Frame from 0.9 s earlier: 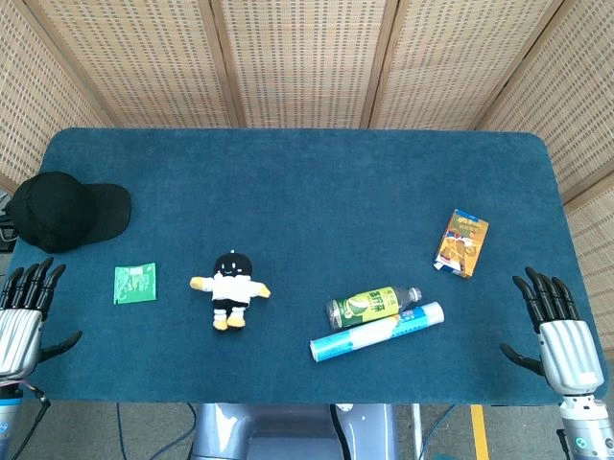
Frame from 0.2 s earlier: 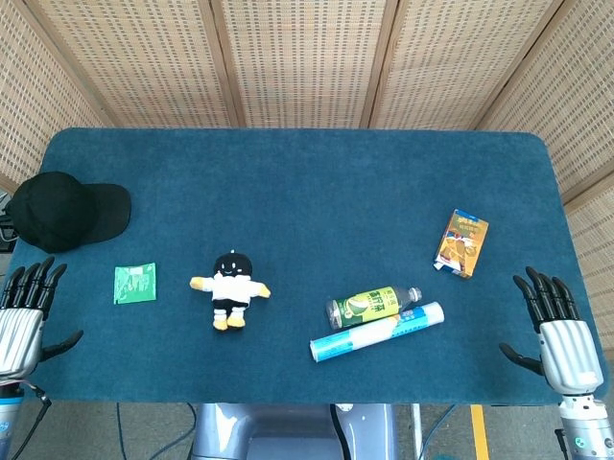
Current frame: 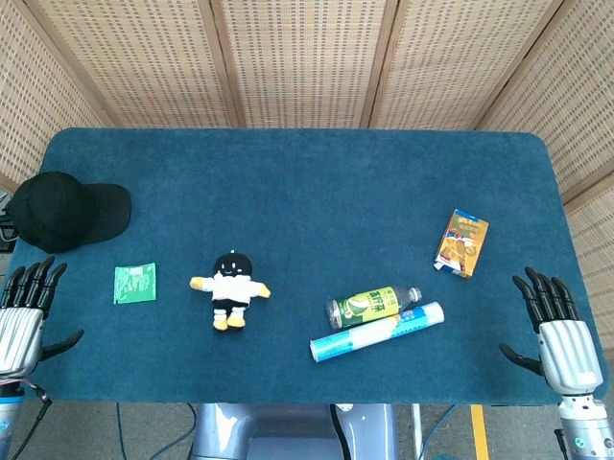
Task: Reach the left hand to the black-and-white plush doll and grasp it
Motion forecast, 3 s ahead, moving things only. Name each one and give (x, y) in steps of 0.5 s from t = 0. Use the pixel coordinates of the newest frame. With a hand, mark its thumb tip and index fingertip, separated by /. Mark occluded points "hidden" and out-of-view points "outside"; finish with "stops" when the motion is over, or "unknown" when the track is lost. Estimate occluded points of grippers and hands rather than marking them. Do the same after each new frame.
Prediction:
left robot hand: (83, 331)/(66, 264) (100, 326)/(94, 265) (139, 293)/(144, 261) (180, 299)/(185, 268) (192, 296)/(196, 268) (199, 287)/(202, 271) (197, 286)/(200, 272)
right robot hand: (500, 345)/(512, 277) (503, 345)/(518, 276) (505, 343)/(521, 275) stops

